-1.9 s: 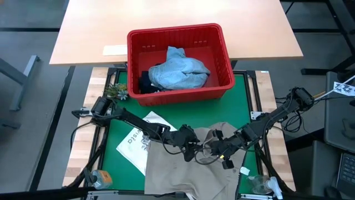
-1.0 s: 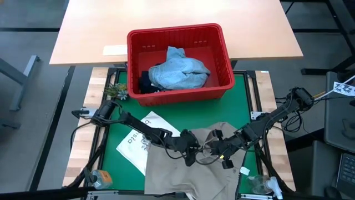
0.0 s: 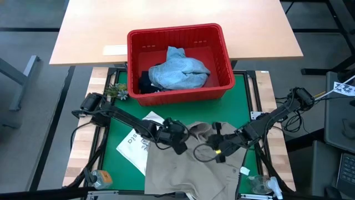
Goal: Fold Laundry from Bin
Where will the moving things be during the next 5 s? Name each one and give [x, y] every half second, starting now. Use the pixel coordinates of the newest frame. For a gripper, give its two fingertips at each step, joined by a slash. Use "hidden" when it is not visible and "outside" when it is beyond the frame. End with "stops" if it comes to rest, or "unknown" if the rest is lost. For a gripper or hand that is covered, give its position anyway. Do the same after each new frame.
beige shorts: [195, 163] [196, 160] [197, 156] [196, 155] stops
robot's left gripper: [185, 134]/[185, 134] [168, 126]/[168, 126] [167, 125]/[167, 125] [165, 123]/[166, 123] [165, 122]/[165, 123] [162, 120]/[165, 123] [161, 122]/[164, 125] [162, 144]/[163, 148] [165, 162]/[163, 171] [164, 180]/[161, 190] [165, 181]/[162, 190]
robot's right gripper: [204, 143]/[203, 142] [197, 115]/[197, 114] [191, 103]/[191, 103] [186, 101]/[186, 101] [186, 101]/[187, 100] [186, 101]/[188, 97] [186, 102]/[188, 96] [192, 131]/[191, 124] [208, 168]/[206, 161] [220, 198]/[219, 190] outside

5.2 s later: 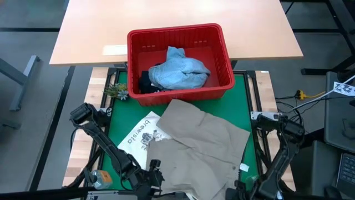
robot's left gripper: [165, 181]/[162, 190] [165, 181]/[162, 190] [165, 181]/[162, 190] [158, 190]/[155, 199] [157, 185]/[155, 193] [154, 188]/[152, 192] [153, 190]/[153, 190] stops
robot's right gripper: outside outside outside/[228, 199] outside/[225, 198] outside outside outside outside outside/[233, 196] outside/[233, 199] outside/[231, 196]

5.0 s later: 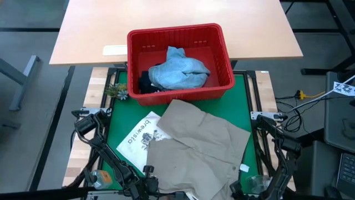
beige shorts: [196, 153] [196, 153] [197, 153] [199, 152] [200, 151] [202, 146] [203, 141] [203, 139] stops
robot's left gripper: [155, 189]/[155, 189] [155, 188]/[155, 189] [155, 189]/[155, 189] [154, 189]/[154, 189] [158, 167]/[158, 167] [164, 143]/[164, 143] [169, 124]/[169, 124] [176, 104]/[176, 104] [179, 99]/[179, 99] [181, 99]/[181, 99] [182, 100]/[182, 100]
robot's right gripper: outside/[231, 196] [231, 199]/[228, 193] [229, 198]/[228, 196] outside [230, 194]/[230, 193] [230, 184]/[230, 183] [236, 175]/[236, 175] [243, 164]/[243, 164] [248, 160]/[248, 159] [256, 155]/[256, 155] [256, 153]/[256, 153]

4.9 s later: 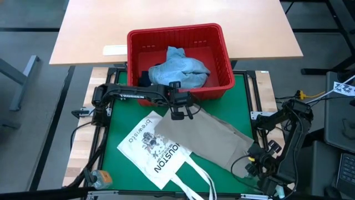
robot's left gripper: [182, 100]/[182, 100] [183, 99]/[183, 99] [183, 97]/[183, 97] [183, 96]/[183, 96] [186, 92]/[187, 96] [190, 110]/[190, 113] [181, 129]/[180, 132] [169, 131]/[168, 134] [169, 132]/[169, 135] [168, 136]/[168, 139] [171, 140]/[171, 143]

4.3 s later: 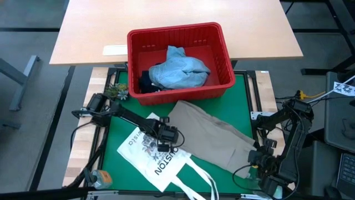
robot's left gripper: [169, 135]/[169, 138] [167, 139]/[167, 142] [177, 141]/[177, 144] [188, 140]/[188, 144] [192, 149]/[192, 153] [177, 144]/[177, 147] [186, 142]/[186, 145] [197, 125]/[198, 128] [195, 115]/[196, 118] [197, 116]/[198, 119] [197, 138]/[197, 141]
robot's right gripper: [259, 157]/[261, 151] [258, 156]/[259, 151] [255, 154]/[256, 150] [248, 148]/[249, 146] [220, 157]/[221, 156] [221, 154]/[221, 153] [224, 151]/[224, 151] [223, 132]/[223, 132] [229, 123]/[229, 123] [228, 121]/[228, 121] [228, 132]/[228, 131]

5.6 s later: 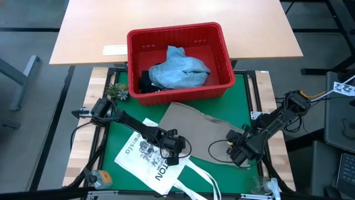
robot's left gripper: [180, 149]/[180, 152] [176, 144]/[176, 147] [184, 145]/[184, 148] [184, 148]/[184, 151] [184, 147]/[184, 155] [170, 141]/[171, 148] [149, 133]/[150, 140] [151, 132]/[154, 138] [151, 132]/[154, 138] [149, 132]/[152, 138] [149, 133]/[151, 137]
robot's right gripper: [233, 138]/[233, 137] [231, 135]/[231, 135] [227, 143]/[227, 143] [225, 163]/[226, 160] [223, 167]/[226, 156] [220, 163]/[223, 152] stops

